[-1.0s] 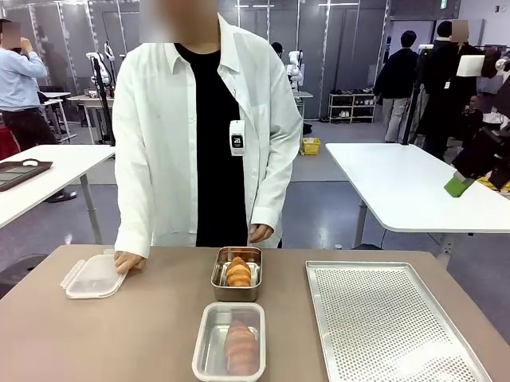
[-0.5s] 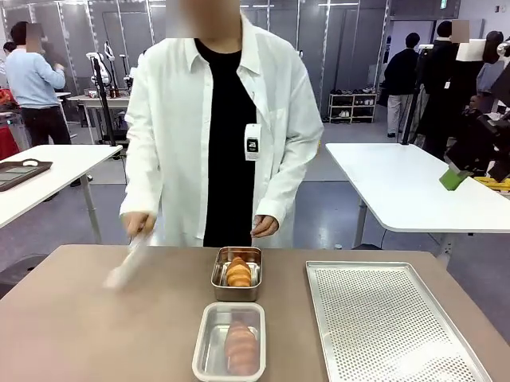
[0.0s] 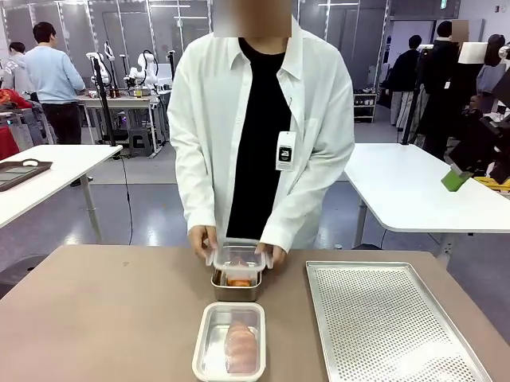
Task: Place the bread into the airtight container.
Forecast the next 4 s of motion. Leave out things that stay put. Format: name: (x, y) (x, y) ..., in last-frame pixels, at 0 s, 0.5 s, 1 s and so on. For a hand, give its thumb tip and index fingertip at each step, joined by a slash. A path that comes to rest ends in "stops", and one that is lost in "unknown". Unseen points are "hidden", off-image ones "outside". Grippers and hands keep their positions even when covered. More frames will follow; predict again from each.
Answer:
clear plastic lid: (238, 256) (237, 267) stops
human hand on the left: (214, 247)/(205, 257) (215, 258)/(204, 267) (218, 263)/(208, 272) (218, 281)/(205, 287) (230, 290)/(219, 294) (214, 270)/(207, 277) outside outside outside
human hand on the right: (257, 252)/(271, 264) (255, 261)/(269, 273) (254, 256)/(262, 269) (240, 244)/(242, 254) (234, 250)/(235, 259) (249, 218)/(259, 234) outside outside outside

